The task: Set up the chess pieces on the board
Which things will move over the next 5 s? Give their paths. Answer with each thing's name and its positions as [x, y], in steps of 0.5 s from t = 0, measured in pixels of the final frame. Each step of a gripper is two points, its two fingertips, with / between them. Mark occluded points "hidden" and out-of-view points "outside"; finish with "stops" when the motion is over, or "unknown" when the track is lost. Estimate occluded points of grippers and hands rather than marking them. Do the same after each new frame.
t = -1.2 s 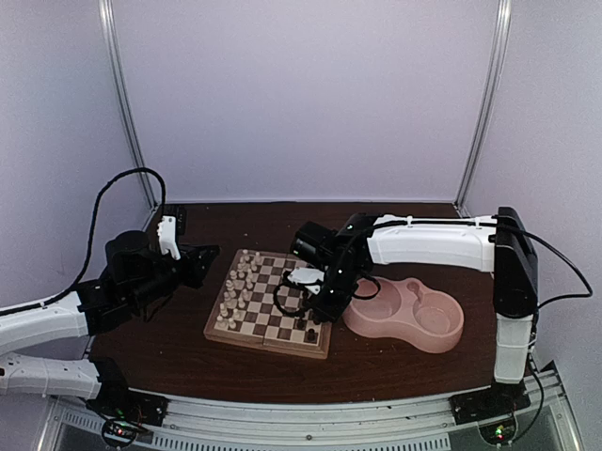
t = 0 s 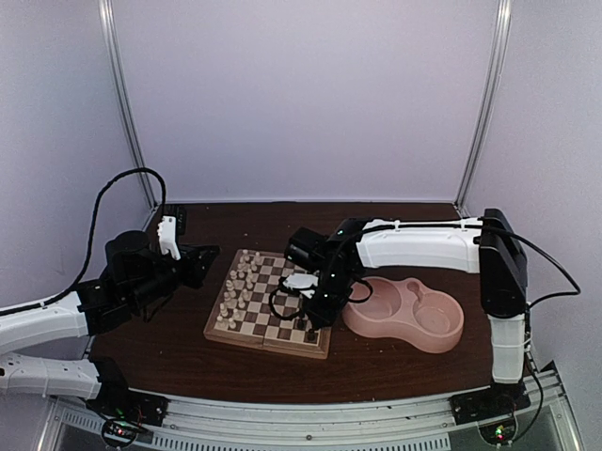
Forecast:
left gripper: [218, 252]/[218, 247] [218, 252]/[218, 247] [219, 253]/[219, 249] [221, 256]/[221, 251] [221, 256]/[221, 251] [226, 261]/[226, 256] [251, 285]/[252, 280] [276, 310]/[278, 305] [291, 325]/[293, 320] [298, 330]/[301, 324] [300, 330]/[302, 324]
right gripper: [313, 326]/[315, 321] [313, 326]/[315, 321] [312, 325]/[314, 320] [312, 325]/[314, 320] [308, 323]/[310, 316] [314, 306]/[317, 298] [336, 291]/[338, 283] [358, 276]/[359, 269] [369, 268]/[369, 261] [368, 267]/[369, 260] [371, 263]/[371, 255]

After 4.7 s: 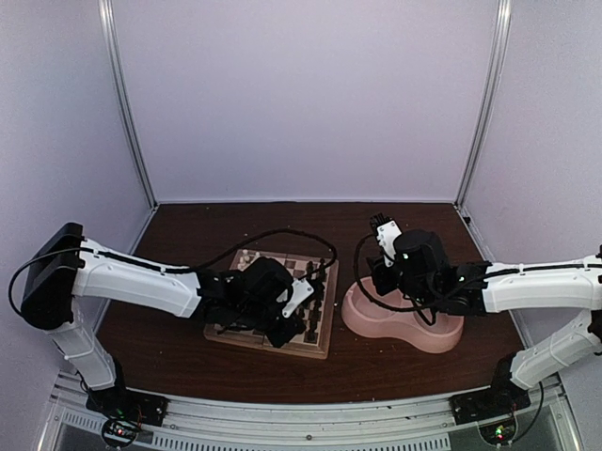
left gripper: [301, 332]/[304, 326] [300, 331]/[302, 325] [299, 334]/[301, 328] [299, 335]/[301, 329] [298, 337]/[300, 331] [296, 335]/[299, 327] [270, 302]/[273, 296] [200, 268]/[204, 260] [172, 269]/[173, 261] [171, 275]/[173, 268] [173, 274]/[174, 267]
right gripper: [368, 266]/[369, 259] [372, 261]/[372, 254] [373, 259]/[373, 252] [374, 259]/[374, 252] [374, 259]/[374, 252] [376, 259]/[375, 251] [388, 256]/[387, 249] [413, 263]/[411, 255] [453, 251]/[451, 245] [445, 264]/[443, 257] [444, 259]/[442, 253]

